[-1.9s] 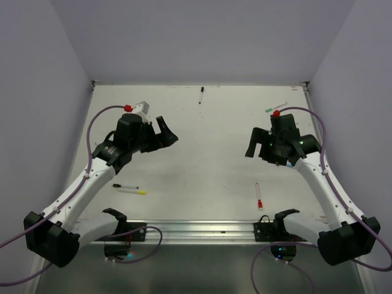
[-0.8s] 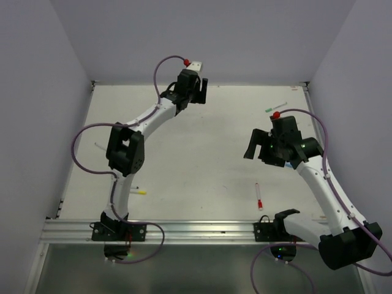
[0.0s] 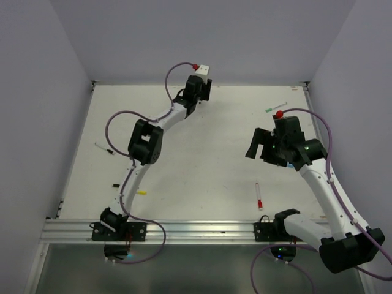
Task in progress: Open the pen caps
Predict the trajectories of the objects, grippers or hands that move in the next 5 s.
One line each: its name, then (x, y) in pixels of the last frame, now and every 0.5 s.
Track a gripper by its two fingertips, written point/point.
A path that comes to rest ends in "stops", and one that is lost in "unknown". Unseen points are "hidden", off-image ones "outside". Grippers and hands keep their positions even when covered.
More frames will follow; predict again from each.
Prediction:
white pen with black cap: (201, 96) (201, 96) hidden hidden hidden hidden (200, 102) (198, 115) (197, 144) (199, 150) (202, 149)
black pen cap: hidden (202, 89) hidden hidden hidden hidden (202, 96) (201, 109) (200, 136) (203, 142) (205, 140)
robot's left gripper: (198, 89)/(208, 91) (193, 93)/(201, 94) (198, 99)/(205, 100) (197, 100)/(203, 101) (197, 101)/(201, 102) (200, 102)/(201, 102) (196, 109)/(196, 109) (196, 120)/(196, 120) (191, 157)/(191, 157) (192, 159)/(192, 159) (196, 160)/(196, 160)
robot's right gripper: (247, 155)/(268, 160) (247, 154)/(268, 160) (246, 154)/(267, 160) (246, 154)/(267, 159) (247, 152)/(268, 158) (249, 150)/(270, 156) (246, 149)/(267, 155) (225, 146)/(240, 152) (203, 155)/(211, 159) (198, 151)/(204, 154) (194, 151)/(196, 152)

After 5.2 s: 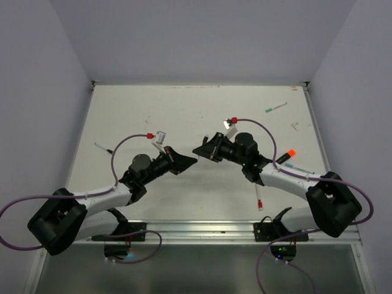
white pen with black cap: (202, 148) (204, 154) (202, 163) (202, 164) (202, 164) (198, 159) (195, 169) (198, 170) (204, 154) (209, 133) (209, 134)
black pen cap: (205, 140) (206, 144) (202, 152) (202, 154) (202, 154) (198, 150) (187, 136) (181, 125) (182, 124) (183, 131) (182, 135)
robot's left gripper: (197, 159)/(197, 159) (186, 146)/(197, 150) (194, 147)/(201, 151) (198, 151)/(204, 154) (204, 153)/(205, 153) (196, 146)/(196, 146) (190, 143)/(190, 143) (185, 123)/(186, 123) (185, 124)/(185, 124) (185, 130)/(185, 130) (183, 134)/(184, 134)
robot's right gripper: (194, 150)/(195, 151) (198, 158)/(199, 158) (195, 166)/(196, 166) (195, 169)/(196, 168) (195, 168)/(196, 168) (193, 161)/(194, 160) (186, 160)/(187, 159) (192, 180)/(192, 180) (208, 140)/(209, 140) (207, 132)/(209, 132) (207, 133)/(209, 133)

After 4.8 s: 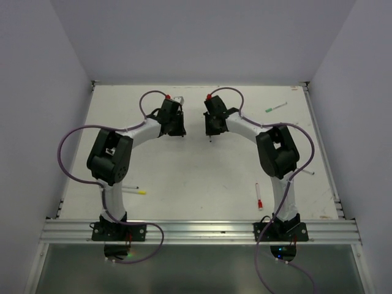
robot's left gripper: (184, 133)/(184, 133) (183, 135)/(184, 135) (180, 135)/(185, 135) (178, 134)/(186, 134) (174, 134)/(184, 133) (174, 136)/(181, 135) (167, 137)/(179, 136) (172, 130)/(185, 130) (182, 138)/(195, 140) (184, 142)/(197, 145) (184, 142)/(197, 145)
robot's right gripper: (208, 134)/(210, 134) (206, 134)/(208, 134) (203, 133)/(209, 133) (200, 133)/(209, 132) (201, 133)/(210, 133) (201, 134)/(210, 133) (202, 136)/(213, 135) (229, 116)/(242, 119) (253, 104)/(265, 110) (259, 106)/(270, 111) (262, 104)/(272, 110)

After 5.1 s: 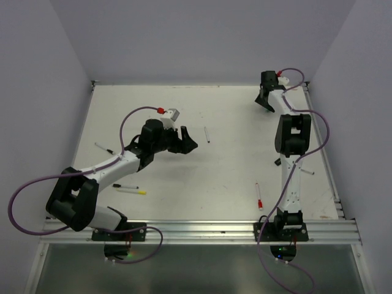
white pen with green cap: (276, 107) (261, 113) (245, 120) (230, 126) (221, 132) (211, 139) (203, 142) (197, 139) (187, 144) (175, 151) (168, 151)
green pen cap: (269, 110) (256, 119) (244, 127) (231, 136) (222, 143) (213, 150) (208, 154) hidden hidden hidden hidden
robot's left gripper: (184, 142)/(197, 145) (184, 142)/(197, 145) (185, 143)/(198, 145) (188, 132)/(200, 132) (198, 139)/(208, 137) (203, 139)/(211, 137) (209, 137)/(210, 136) (206, 136)/(207, 136) (188, 126)/(189, 126) (176, 148)/(177, 148) (169, 142)/(171, 142)
robot's right gripper: (263, 104)/(272, 110) (268, 108)/(270, 109) (264, 115)/(265, 115) (232, 132)/(232, 132) (216, 148)/(216, 148) (209, 151)/(209, 150) (205, 155)/(209, 154) (203, 156)/(204, 156) (208, 162)/(210, 161) (214, 159)/(215, 158) (210, 146)/(212, 146)

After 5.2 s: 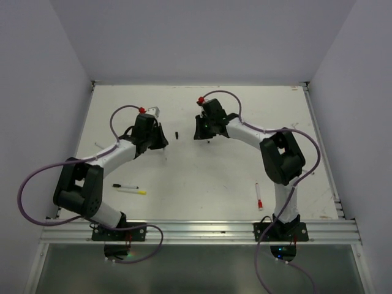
white pen with green cap: (165, 151) (164, 152) (165, 153) (165, 153) (172, 146) (177, 145) (181, 146) (195, 139) (203, 138) stops
robot's left gripper: (165, 143)/(167, 143) (165, 144)/(166, 144) (166, 145)/(167, 145) (166, 144)/(167, 144) (174, 139)/(175, 139) (182, 137)/(183, 137) (180, 138)/(187, 135) (152, 134)/(167, 127) (140, 146)/(156, 137) (135, 148)/(153, 139) (116, 151)/(132, 138)
robot's right gripper: (196, 138)/(197, 138) (181, 133)/(182, 133) (179, 133)/(182, 133) (180, 136)/(186, 135) (184, 146)/(188, 144) (179, 149)/(183, 147) (179, 147)/(179, 146) (195, 142)/(196, 142) (203, 140)/(205, 140) (202, 139)/(207, 138) (200, 139)/(209, 136)

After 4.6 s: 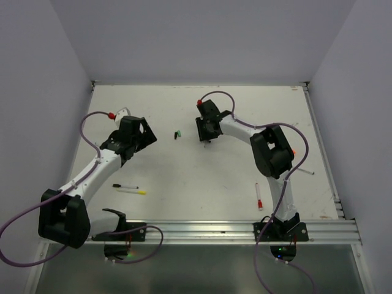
white pen with black cap: (105, 148) (105, 148) (105, 148) (105, 148) (105, 148) (103, 148) (135, 128) (167, 140) (173, 139) stops
robot's left gripper: (134, 147)/(152, 137) (111, 153)/(127, 140) (106, 148)/(120, 135) (109, 155)/(120, 144) (108, 157)/(116, 148) (109, 151)/(109, 151) (133, 137)/(133, 137) (167, 149)/(167, 149) (172, 147)/(172, 147) (170, 147)/(175, 148) (171, 148)/(176, 149)
robot's right gripper: (201, 139)/(207, 138) (192, 140)/(202, 137) (183, 157)/(192, 153) (182, 154)/(191, 150) (182, 154)/(191, 150) (182, 154)/(191, 150) (184, 148)/(193, 145) (178, 133)/(184, 133) (170, 139)/(176, 139) (171, 141)/(171, 141) (171, 142)/(172, 142)

